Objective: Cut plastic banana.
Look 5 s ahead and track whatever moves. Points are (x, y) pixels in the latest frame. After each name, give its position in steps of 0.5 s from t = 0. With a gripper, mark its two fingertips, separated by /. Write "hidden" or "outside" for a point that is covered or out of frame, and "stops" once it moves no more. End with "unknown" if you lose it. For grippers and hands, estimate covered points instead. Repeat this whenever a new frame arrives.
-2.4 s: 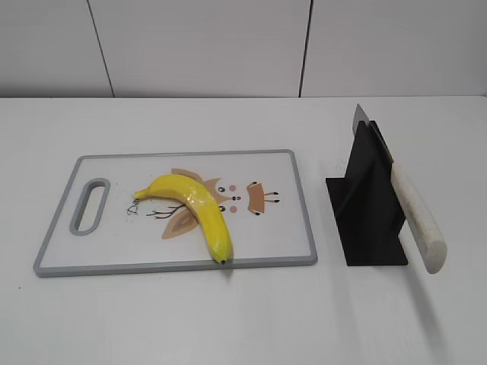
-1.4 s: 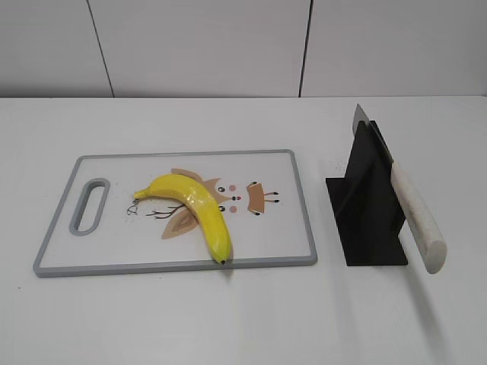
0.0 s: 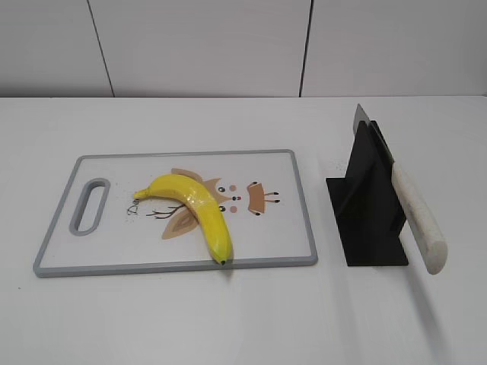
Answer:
knife with white handle: (396, 179) (396, 179) (396, 179) (396, 179) (397, 179) (404, 171) (418, 135) (409, 77) (364, 30) (295, 47) (237, 80)
robot's left gripper: outside outside outside outside outside outside outside outside outside outside (86, 25)/(84, 72)
robot's right gripper: outside outside (434, 199)/outside (394, 221)/(448, 216) (399, 237)/(427, 234) (406, 234)/(421, 233) (426, 197)/(442, 196) (436, 103)/(452, 102) (400, 75)/(411, 68) (352, 84)/(358, 75) (302, 107)/(303, 97)

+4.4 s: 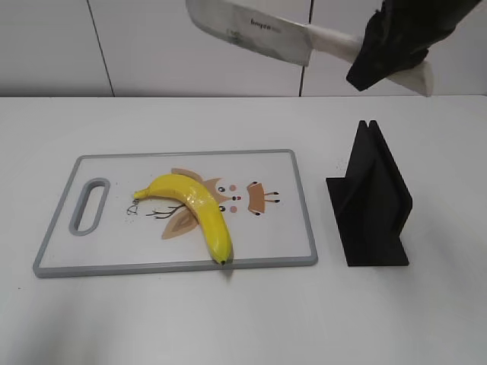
knife with white handle: (303, 43) (241, 78) (224, 94) (218, 99) (212, 104) (217, 142) (224, 173) (232, 175) (234, 133) (238, 101) (252, 84)
robot's left gripper: outside (68, 13)/(69, 62) (133, 75)/(130, 115) (134, 93)/(134, 98) (134, 101)/(134, 102) (146, 144)/(146, 146) (164, 189)/(164, 190) (169, 193)/(169, 194) (161, 128)/(161, 128) (158, 103)/(161, 130) outside/(153, 40)
robot's right gripper: (357, 80)/(363, 71) (306, 105)/(306, 96) (292, 109)/(290, 99) (275, 113)/(274, 104) (271, 116)/(272, 106) (272, 147)/(280, 137) (276, 190)/(284, 179) (281, 195)/(288, 184) (287, 126)/(294, 114) (287, 117)/(293, 106) (296, 99)/(299, 92)

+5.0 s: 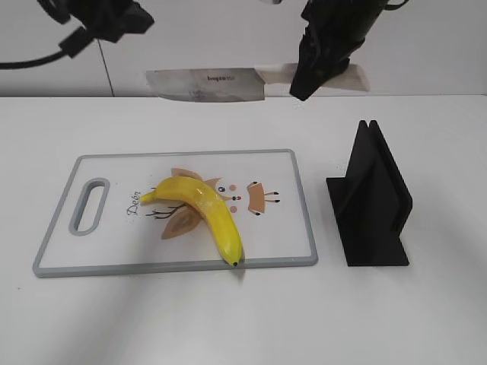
knife with white handle: (253, 83) (281, 19) (325, 32) (388, 80) (417, 96) (430, 111) (413, 144) (408, 156) (403, 168) (399, 177) (396, 181)
robot's left gripper: outside/(148, 31) outside/(19, 41) outside outside outside stops
robot's right gripper: (297, 96)/(299, 88) (310, 42)/(318, 38) (345, 54)/(356, 52) (397, 120)/(411, 118) (436, 137)/(452, 137) (440, 139)/(457, 140) (414, 170)/(430, 170) (414, 157)/(430, 158) (411, 207)/(426, 207) (401, 222)/(424, 223) (416, 163)/(475, 158)

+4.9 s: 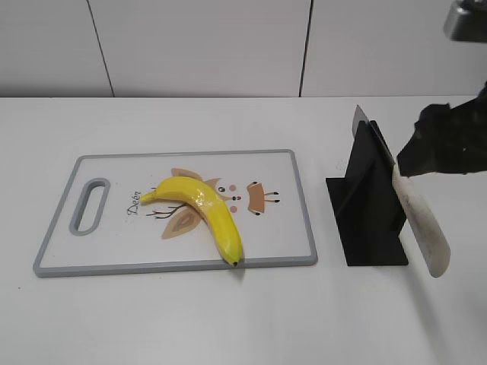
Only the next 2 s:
robot's right gripper: (403, 175)/(462, 174) outside outside outside outside

